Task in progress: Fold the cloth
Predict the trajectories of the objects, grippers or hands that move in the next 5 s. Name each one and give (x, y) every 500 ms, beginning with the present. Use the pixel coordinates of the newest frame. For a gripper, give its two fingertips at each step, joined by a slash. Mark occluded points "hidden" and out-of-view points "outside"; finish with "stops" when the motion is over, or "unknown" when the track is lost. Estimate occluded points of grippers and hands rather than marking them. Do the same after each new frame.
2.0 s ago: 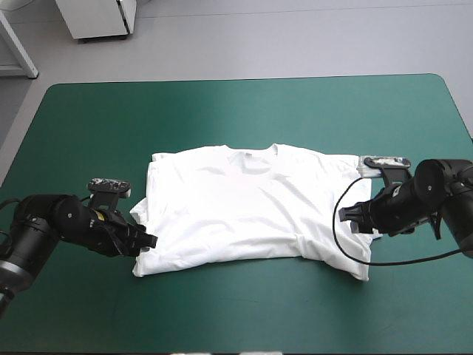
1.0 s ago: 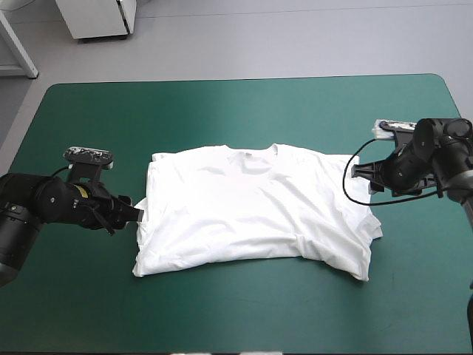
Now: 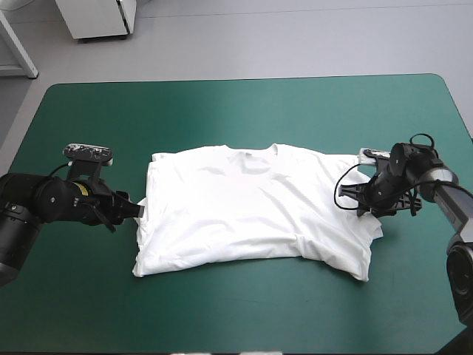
left gripper: (126, 195)/(120, 220) (125, 191)/(120, 217) (125, 190)/(120, 217) (126, 189)/(120, 216) (126, 189)/(120, 215) (140, 195)/(141, 216) (138, 210)/(145, 221) (138, 217)/(141, 220) (137, 216)/(140, 219) (163, 207)/(165, 209) (186, 213)/(190, 216)
right gripper: (359, 216)/(369, 199) (361, 216)/(363, 212) (330, 200)/(332, 196) (327, 196)/(333, 185) (325, 191)/(334, 174) (340, 185)/(342, 161) (346, 183)/(344, 159) (350, 183)/(347, 158) (351, 183)/(349, 157) stops

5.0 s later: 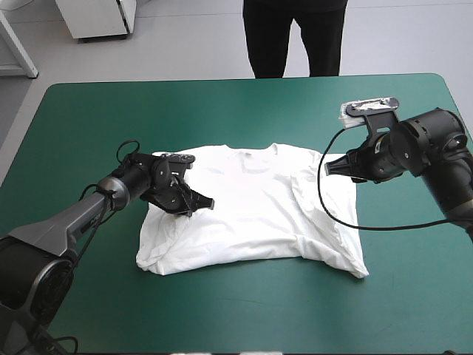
left gripper: (186, 213)/(190, 216) (179, 207)/(195, 217) (162, 199)/(169, 218) (153, 225)/(161, 243) (143, 251)/(153, 267) (145, 260)/(152, 270) (148, 267)/(152, 270) stops
right gripper: (355, 182)/(352, 156) (358, 181)/(356, 155) (358, 181)/(356, 155) (360, 182)/(357, 155) (361, 182)/(358, 155) (360, 202)/(358, 176) (358, 225)/(357, 201) (350, 263)/(355, 241) (350, 278)/(357, 262) (350, 272)/(353, 268) (355, 272)/(358, 269)

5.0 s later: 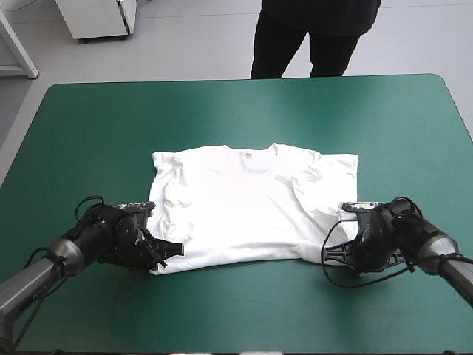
white long-sleeved shirt: (253, 208) (253, 193) (254, 181) (255, 168) stops
left gripper: (151, 267)/(154, 270) (154, 221)/(156, 224) (156, 187)/(159, 190) (159, 154)/(161, 157) (166, 149)/(172, 152) (162, 147)/(177, 152) (186, 156)/(199, 160) (220, 168)/(227, 171) (243, 176)/(246, 178) stops
right gripper: (356, 272)/(358, 269) (353, 221)/(355, 218) (354, 193)/(355, 190) (355, 165)/(356, 162) (345, 162)/(351, 158) (336, 157)/(352, 151) (343, 153)/(359, 145) (355, 149)/(369, 140) (361, 149)/(373, 140) (356, 155)/(369, 152) (350, 162)/(365, 165)

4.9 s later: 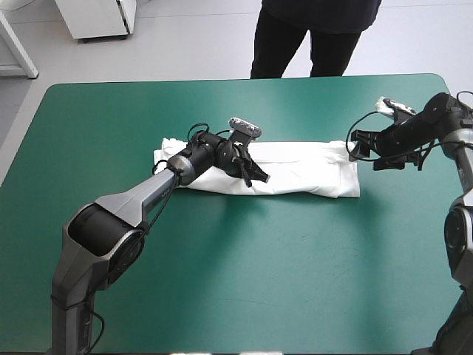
white long-sleeved shirt: (255, 169) (255, 169) (255, 169) (254, 169) (250, 159) (245, 153) (234, 151) (212, 155) (203, 161) (197, 163) (197, 162)
left gripper: (243, 177)/(246, 179) (243, 177)/(246, 179) (243, 177)/(246, 179) (243, 177)/(246, 179) (243, 177)/(246, 179) (243, 177)/(246, 179) (185, 214)/(187, 217) (140, 238)/(141, 241) (135, 238)/(135, 242) (135, 238)/(136, 242) (139, 239)/(140, 243)
right gripper: (351, 160)/(366, 163) (343, 168)/(361, 174) (336, 174)/(346, 176) (334, 177)/(336, 175) (323, 146)/(325, 143) (304, 128)/(306, 125) (277, 124)/(279, 121) (213, 131)/(215, 128) (182, 144)/(184, 141) (173, 146)/(175, 143) (196, 154)/(208, 148)

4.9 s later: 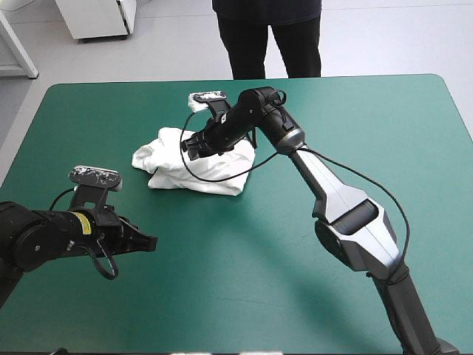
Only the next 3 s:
white long-sleeved shirt: (197, 162) (197, 162) (197, 162) (197, 162) (197, 163) (233, 164) (351, 177)
right gripper: (190, 159)/(202, 153) (215, 138)/(228, 134) (229, 162)/(243, 156) (235, 178)/(249, 172) (236, 183)/(241, 179) (277, 183)/(280, 180) (405, 197)/(408, 194)

